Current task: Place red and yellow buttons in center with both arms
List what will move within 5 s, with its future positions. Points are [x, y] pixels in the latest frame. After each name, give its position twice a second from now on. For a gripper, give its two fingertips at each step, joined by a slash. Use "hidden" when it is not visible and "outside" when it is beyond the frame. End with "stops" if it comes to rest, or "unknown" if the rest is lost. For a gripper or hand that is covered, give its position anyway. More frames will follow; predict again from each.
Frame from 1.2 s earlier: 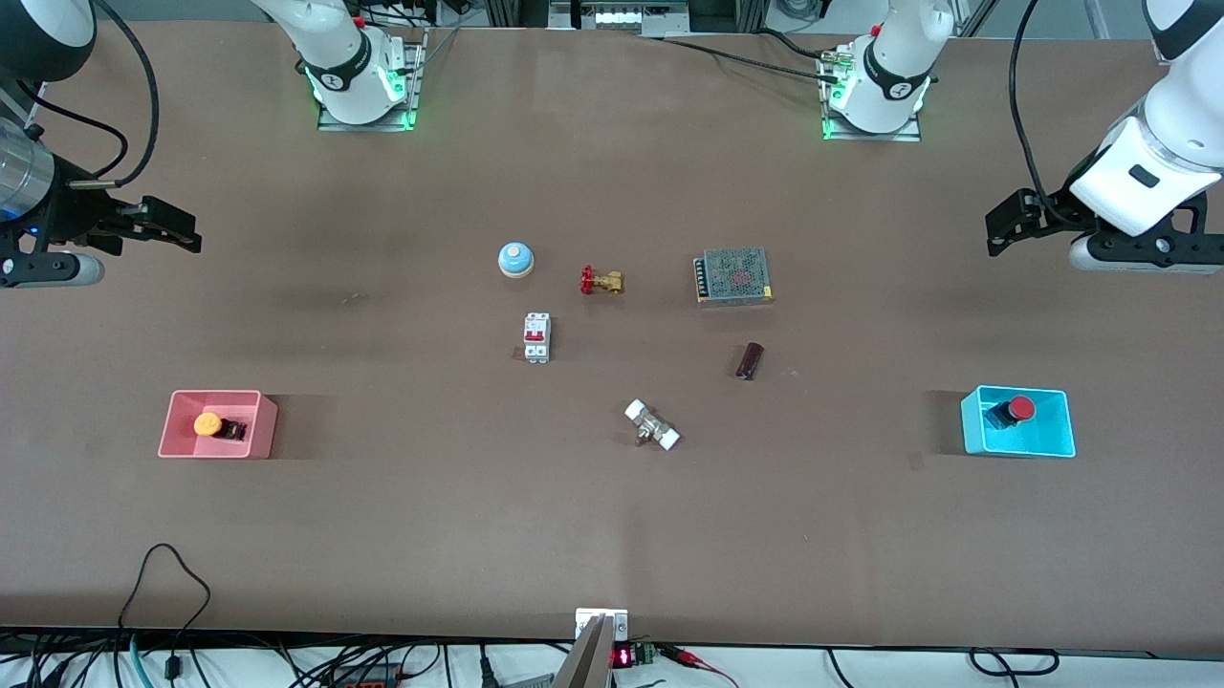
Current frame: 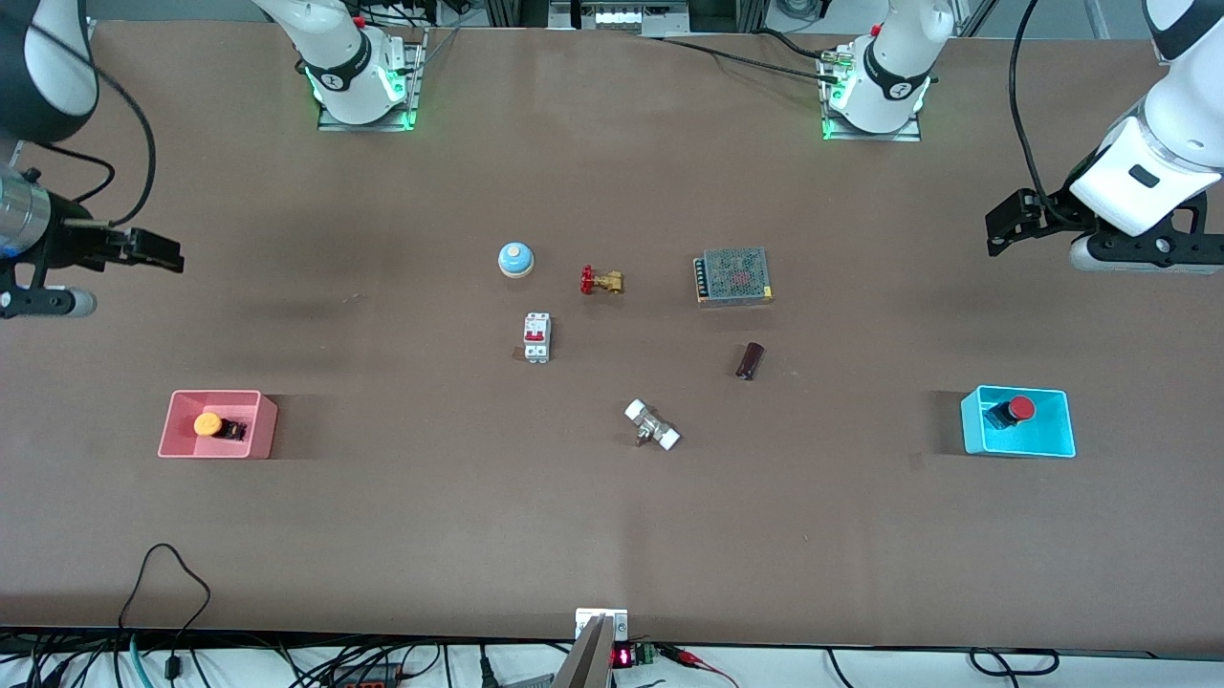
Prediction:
yellow push button: [220, 426] [220, 426] [220, 426] [220, 426] [220, 426] [220, 426] [220, 426] [220, 423] [224, 386] [227, 349] [280, 343]
red push button: [1010, 411] [1010, 411] [1010, 411] [1010, 411] [1010, 411] [1010, 411] [1010, 411] [1010, 411] [1010, 411] [1010, 411] [961, 396]
robot's left gripper: [992, 249]/[1069, 252] [992, 249]/[1069, 252] [993, 251]/[1069, 253] [969, 295]/[1039, 297] [993, 368]/[1054, 363] [1012, 420]/[1072, 420] [989, 424]/[1044, 426] [989, 419]/[1042, 421] [988, 416]/[1032, 417] [1000, 420]/[1021, 421] [1026, 421]/[1048, 423]
robot's right gripper: [105, 266]/[176, 267] [110, 332]/[176, 333] [127, 378]/[188, 379] [148, 400]/[207, 401] [165, 418]/[221, 418] [176, 424]/[232, 424] [184, 427]/[237, 427] [204, 429]/[229, 428] [196, 422]/[221, 421] [197, 356]/[224, 354] [347, 341]/[371, 341]

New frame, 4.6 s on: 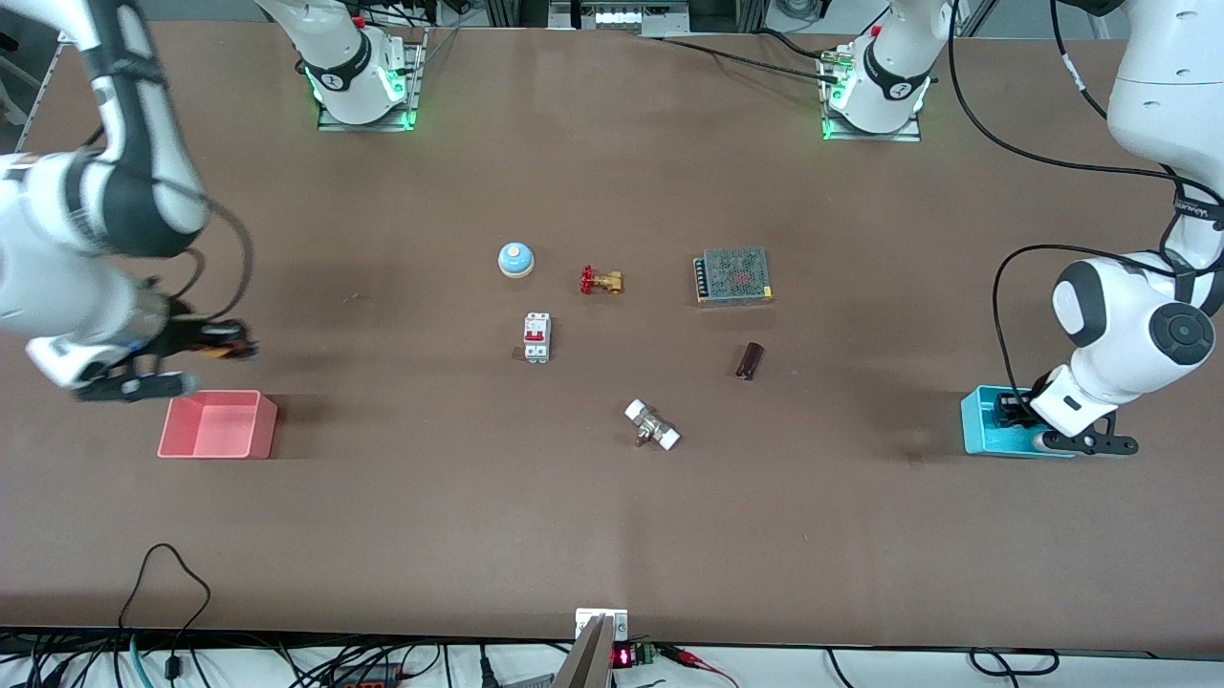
yellow push button: [228, 344] [288, 343] [348, 343] [408, 342] stops
red push button: [1010, 411] [953, 393] [896, 376] [838, 358] hidden hidden hidden [813, 348] stops
robot's left gripper: [1003, 422]/[1023, 423] [1031, 419]/[1054, 421] [972, 390]/[995, 392] [836, 365]/[856, 365] [814, 360]/[833, 360] [799, 357]/[823, 357] [794, 360]/[844, 360] [845, 348]/[906, 346] [894, 320]/[965, 322] [975, 297]/[1047, 308] [1019, 252]/[1096, 263]
robot's right gripper: [216, 348]/[243, 347] [359, 342]/[382, 342] [385, 348]/[407, 347] [402, 349]/[423, 347] [392, 352]/[429, 349] [325, 363]/[379, 364] [166, 324]/[229, 329] [104, 283]/[176, 291] [94, 283]/[165, 293] [95, 278]/[167, 288] [102, 254]/[174, 263]

